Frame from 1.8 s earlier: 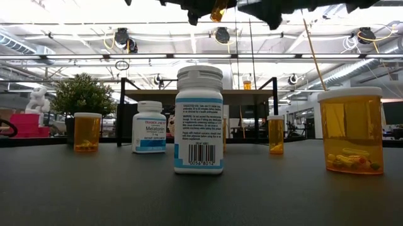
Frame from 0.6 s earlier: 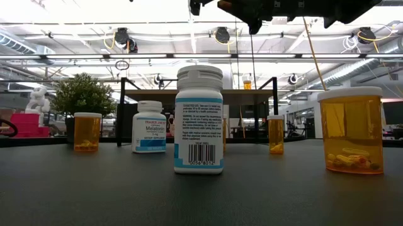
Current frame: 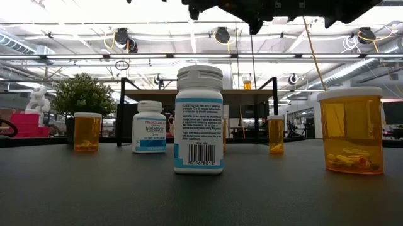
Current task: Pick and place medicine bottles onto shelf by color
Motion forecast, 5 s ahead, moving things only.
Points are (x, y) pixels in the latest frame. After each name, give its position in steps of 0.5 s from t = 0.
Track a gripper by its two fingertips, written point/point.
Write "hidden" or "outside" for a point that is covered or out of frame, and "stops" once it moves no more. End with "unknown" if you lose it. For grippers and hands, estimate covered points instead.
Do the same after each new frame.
amber pill bottle with white cap: hidden hidden (232, 8) (228, 14) (224, 20) (222, 24) (222, 25) (222, 25) (222, 26) (222, 26) (229, 36)
left gripper: outside outside (233, 6)/(230, 1) (232, 13)/(229, 9) (230, 19)/(227, 16) (229, 24)/(225, 21) (229, 24)/(225, 22) (229, 24)/(225, 22) (229, 25)/(225, 22) (229, 26)/(225, 23) (219, 29)/(215, 29)
right gripper: (218, 6)/(220, 1) (220, 10)/(224, 5) (223, 15)/(227, 9) (222, 11)/(227, 12) (221, 7)/(228, 16) (219, 6)/(228, 19) (218, 8)/(226, 20) (218, 7)/(226, 19) (218, 7)/(225, 17) (218, 7)/(223, 16) (225, 20)/(231, 26)

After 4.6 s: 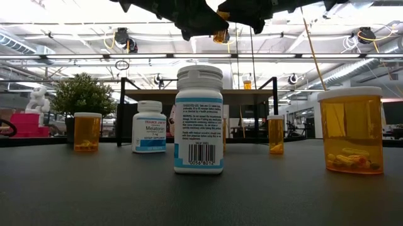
amber pill bottle with white cap: (222, 26) (231, 38) (240, 50) (248, 64) (252, 79) (252, 83) stops
left gripper: (229, 26)/(225, 23) (217, 30)/(213, 30) (205, 34)/(200, 38) (196, 37)/(191, 43) (197, 36)/(191, 43) (198, 35)/(192, 41) (198, 35)/(192, 41) (198, 35)/(192, 41) (198, 35)/(192, 41) (197, 36)/(192, 42) (203, 26)/(200, 34)
right gripper: (218, 8)/(223, 16) (227, 23)/(233, 29) (235, 38)/(243, 42) (244, 54)/(252, 57) (248, 70)/(256, 73) (247, 75)/(256, 78) (246, 76)/(254, 79) (246, 76)/(254, 79) (246, 73)/(255, 78) (252, 64)/(258, 70) (261, 47)/(263, 55)

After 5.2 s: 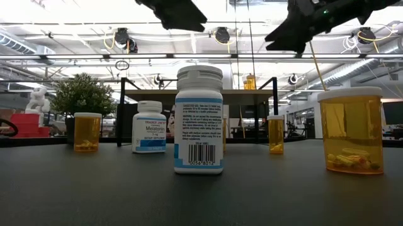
amber pill bottle with white cap: (276, 135) (276, 135) (276, 135) (276, 135) (276, 135) (276, 135) (276, 135) (276, 135) (256, 101) (237, 68) (217, 35)
left gripper: (207, 21)/(204, 30) (233, 50)/(227, 57) (259, 79)/(250, 84) (277, 100)/(266, 103) (281, 107)/(270, 109) (285, 113)/(273, 116) (283, 119)/(273, 119) (281, 121)/(274, 119) (261, 89)/(254, 89) (240, 57)/(234, 58) (219, 25)/(215, 27)
right gripper: (265, 40)/(266, 48) (269, 39)/(269, 47) (274, 38)/(272, 46) stops

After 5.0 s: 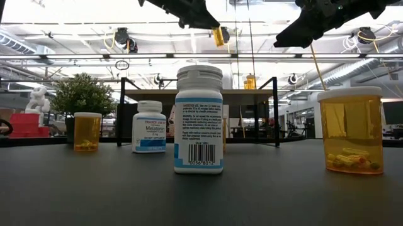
amber pill bottle with white cap: (217, 35) (220, 51) (224, 68) (225, 78) (225, 83) stops
left gripper: (219, 25)/(215, 27) (223, 43)/(218, 44) (226, 60)/(221, 62) (228, 71)/(222, 72) (228, 78)/(222, 79) (229, 80)/(223, 80) (230, 80)/(221, 80) (227, 66)/(219, 69) (223, 53)/(217, 57) (217, 42)/(212, 48) (208, 35)/(203, 42)
right gripper: (276, 38)/(274, 45) (276, 38)/(274, 45) (276, 38)/(274, 45) (276, 38)/(274, 45) (276, 38)/(274, 45) (276, 38)/(274, 45) (276, 38)/(274, 45) (279, 40)/(277, 49) (281, 42)/(279, 52) (296, 41)/(295, 52) (329, 35)/(331, 46)

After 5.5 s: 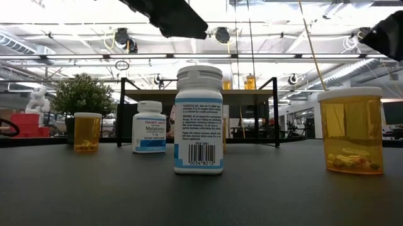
amber pill bottle with white cap: hidden hidden hidden hidden hidden (349, 75) (297, 54) (249, 41) (236, 52) (230, 66) (230, 71)
left gripper: (207, 27)/(205, 38) (207, 16)/(205, 30) (206, 16)/(205, 29) (206, 15)/(205, 28) (205, 17)/(204, 30) (201, 24)/(200, 36) (191, 47)/(190, 53) (184, 66)/(182, 70) (183, 70)/(181, 75) (185, 67)/(182, 73) (186, 64)/(184, 70)
right gripper: (359, 35)/(360, 41) (378, 52)/(384, 50) (381, 62)/(390, 59) (387, 78)/(400, 75) (381, 78)/(394, 76) (347, 65)/(372, 68) (293, 40)/(308, 46) (250, 29)/(256, 34) (235, 43)/(241, 46) (227, 59)/(234, 62) (226, 64)/(233, 67)

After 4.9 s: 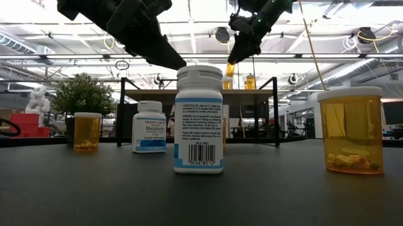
amber pill bottle with white cap: (230, 68) (228, 80) (229, 83) stops
left gripper: (186, 64)/(184, 70) (186, 65)/(183, 71) (186, 65)/(183, 71) (186, 65)/(183, 71) (186, 65)/(183, 71) (186, 65)/(183, 71) (185, 66)/(183, 72) (187, 63)/(184, 68) (186, 62)/(184, 66) (180, 66)/(179, 72) (168, 84)/(164, 90)
right gripper: (227, 61)/(234, 63) (224, 74)/(231, 76) (225, 78)/(232, 79) (226, 79)/(233, 80) (225, 78)/(234, 79) (224, 73)/(234, 73) (226, 43)/(231, 47) (240, 24)/(240, 33) (257, 29)/(255, 39) (264, 27)/(261, 37) (267, 26)/(263, 36)

